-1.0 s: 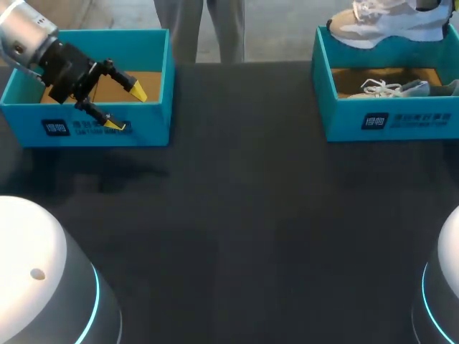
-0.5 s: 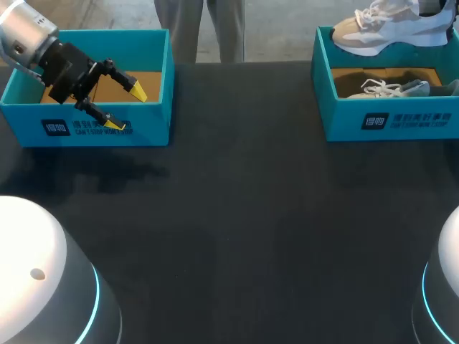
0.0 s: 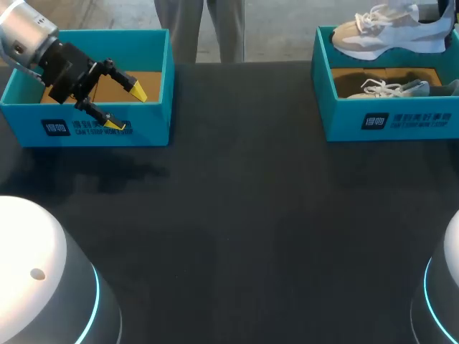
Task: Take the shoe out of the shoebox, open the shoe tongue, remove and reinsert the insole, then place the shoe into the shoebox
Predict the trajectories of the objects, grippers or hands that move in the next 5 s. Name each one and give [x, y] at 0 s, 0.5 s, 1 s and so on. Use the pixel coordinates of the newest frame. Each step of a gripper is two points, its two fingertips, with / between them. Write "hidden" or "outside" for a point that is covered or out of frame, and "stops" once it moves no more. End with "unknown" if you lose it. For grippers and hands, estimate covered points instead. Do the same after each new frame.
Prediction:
white and beige sneaker: [396, 31] [396, 40] [396, 49] [397, 59] [398, 60] [395, 66] stops
robot's left gripper: [144, 101]/[124, 126] [144, 101]/[124, 126] [144, 101]/[124, 126] [144, 101]/[124, 126] [144, 101]/[124, 126] [144, 101]/[124, 126] [144, 101]/[124, 126] [144, 101]/[124, 126] [144, 101]/[124, 126] [144, 101]/[124, 126] [156, 48]/[137, 83]
robot's right gripper: [452, 23]/[457, 22] [452, 39]/[457, 38] [451, 46]/[456, 45] [448, 53]/[453, 52] [449, 56]/[454, 55] [445, 62]/[450, 62] [445, 69]/[449, 69] [438, 69]/[454, 66] [433, 50]/[456, 48] [427, 38]/[454, 39] [422, 44]/[450, 46]

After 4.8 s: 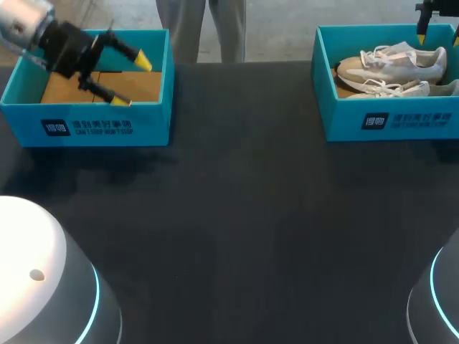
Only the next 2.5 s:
robot's left gripper: [149, 70]/[131, 102] [152, 35]/[137, 74] [146, 37]/[141, 79] [136, 42]/[137, 76] [126, 54]/[141, 77] [122, 66]/[151, 75]
robot's right gripper: [423, 43]/[452, 44] [421, 45]/[448, 47] [421, 45]/[450, 47] [421, 54]/[455, 58] [418, 67]/[457, 71] [427, 76]/outside

